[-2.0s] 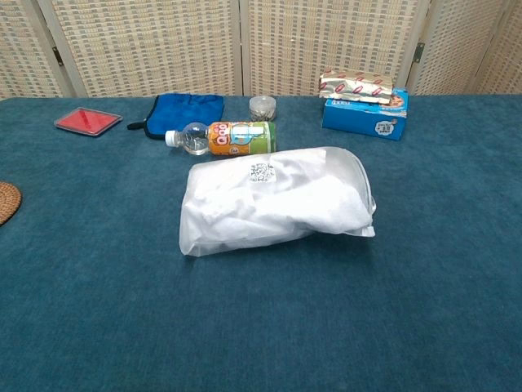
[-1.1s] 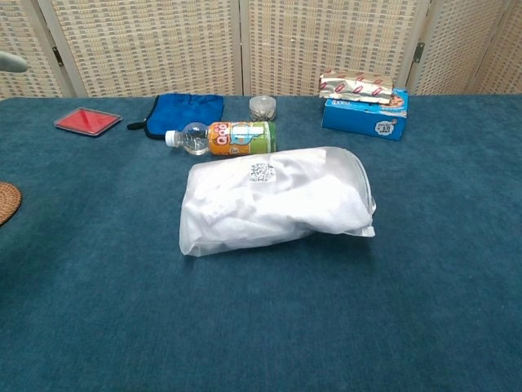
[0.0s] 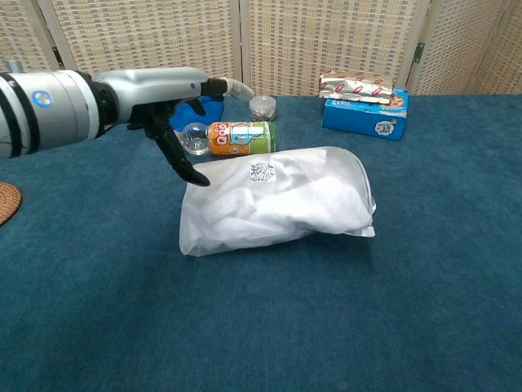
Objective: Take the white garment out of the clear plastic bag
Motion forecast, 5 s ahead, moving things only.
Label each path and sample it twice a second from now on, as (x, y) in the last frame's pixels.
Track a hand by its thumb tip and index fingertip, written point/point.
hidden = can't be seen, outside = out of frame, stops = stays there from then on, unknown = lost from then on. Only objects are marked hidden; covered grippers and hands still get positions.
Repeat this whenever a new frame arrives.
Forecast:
clear plastic bag: (276, 200) (276, 200) (276, 200) (277, 200) (276, 204) (273, 201) (272, 181) (276, 157) (281, 139) (291, 122) (290, 114)
white garment: (277, 201) (277, 201) (277, 201) (278, 201) (277, 204) (275, 201) (273, 181) (278, 158) (283, 139) (292, 122) (292, 115)
left robot hand: (208, 183)/(252, 97) (224, 217)/(272, 140) (228, 221)/(273, 150) (235, 227)/(277, 158) (239, 231)/(277, 164) (243, 222)/(274, 162) (252, 192)/(270, 145) (254, 171)/(274, 116) (257, 154)/(278, 93) (266, 138)/(284, 71) (264, 130)/(284, 61)
right robot hand: outside outside outside outside outside outside outside outside outside (462, 101)/(449, 54) (429, 100)/(402, 49)

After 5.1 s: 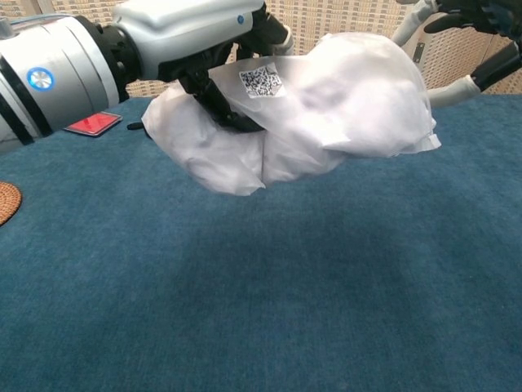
clear plastic bag: (290, 113) (288, 110) (285, 106) (280, 102) (275, 105) (269, 130) (264, 164) (268, 196) (271, 208) (271, 204) (268, 199)
white garment: (291, 114) (290, 111) (286, 107) (282, 103) (278, 106) (271, 131) (267, 164) (270, 195) (274, 207) (273, 203) (270, 198)
left robot hand: (263, 129)/(284, 60) (261, 126)/(283, 56) (256, 123)/(279, 54) (255, 119)/(274, 48) (250, 122)/(268, 52) (243, 145)/(259, 78) (222, 178)/(246, 112) (197, 209)/(245, 129) (177, 222)/(243, 128) (174, 217)/(239, 120) (168, 221)/(230, 134)
right robot hand: (421, 100)/(391, 47) (405, 106)/(371, 49) (390, 109)/(353, 52) (377, 103)/(357, 63) (372, 103)/(358, 71) (365, 114)/(353, 91) (345, 137)/(337, 120) (341, 155)/(334, 137) (344, 163)/(338, 147) (344, 158)/(338, 144) (337, 147)/(332, 135)

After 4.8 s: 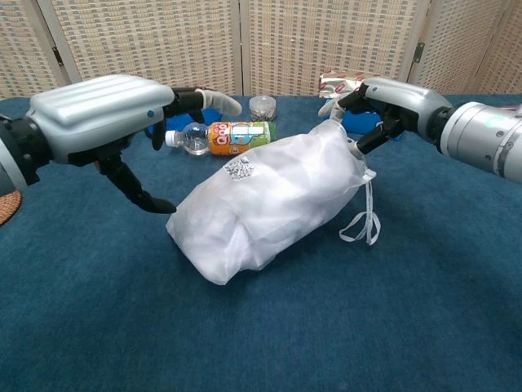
left robot hand: (175, 210)/(240, 113) (161, 236)/(221, 161) (164, 253)/(223, 189) (182, 263)/(238, 208) (193, 278)/(247, 230) (201, 291)/(251, 250) (210, 292)/(246, 261) (220, 279)/(241, 267) (220, 277)/(232, 273) (222, 278)/(226, 279) (217, 278)/(221, 279)
right robot hand: (338, 149)/(333, 136) (336, 145)/(331, 133) (337, 146)/(332, 133) (337, 146)/(333, 134) (340, 146)/(335, 134) (342, 145)/(337, 135) (343, 146)/(338, 136) (343, 149)/(338, 138) (340, 150)/(336, 139) (340, 151)/(336, 140) (347, 151)/(343, 142)

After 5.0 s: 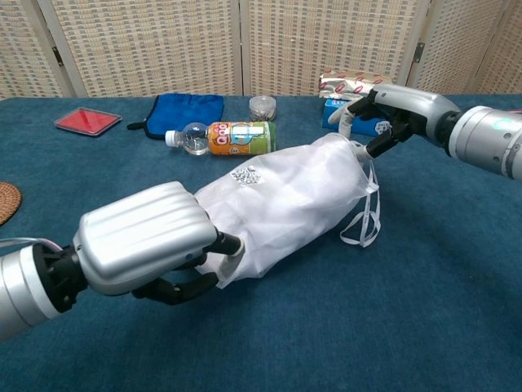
clear plastic bag: (269, 209) (272, 216) (265, 207) (254, 197) (223, 188) (186, 181) (160, 182) (158, 179) (166, 189) stops
white garment: (273, 207) (290, 209) (333, 195) (373, 177) (395, 181) (398, 183) (409, 181) (409, 184) (405, 201) stops
left robot hand: (217, 278)/(221, 279) (175, 275)/(180, 274) (158, 249)/(162, 249) (142, 224)/(147, 222) (117, 203)/(121, 201) (83, 201)/(87, 198) (56, 204)/(61, 202) (57, 207)/(64, 202) (50, 222)/(95, 127) (45, 175)/(72, 82) (27, 147)/(50, 59)
right robot hand: (347, 151)/(343, 142) (381, 146)/(381, 140) (411, 134)/(412, 128) (451, 113)/(452, 107) (484, 102)/(485, 97) (520, 87)/(520, 81) outside outside (520, 96)/(513, 42) (520, 100)/(506, 49) (520, 111)/(514, 62)

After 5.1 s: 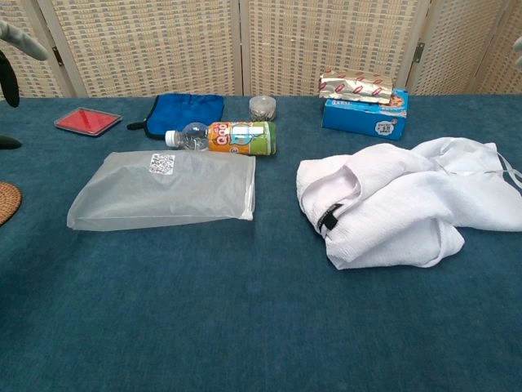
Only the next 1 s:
left robot hand: (21, 145)/(46, 57) (0, 155)/(16, 69) (0, 169)/(23, 84)
right robot hand: (520, 114)/(517, 65) (520, 127)/(515, 82) (520, 135)/(492, 88)

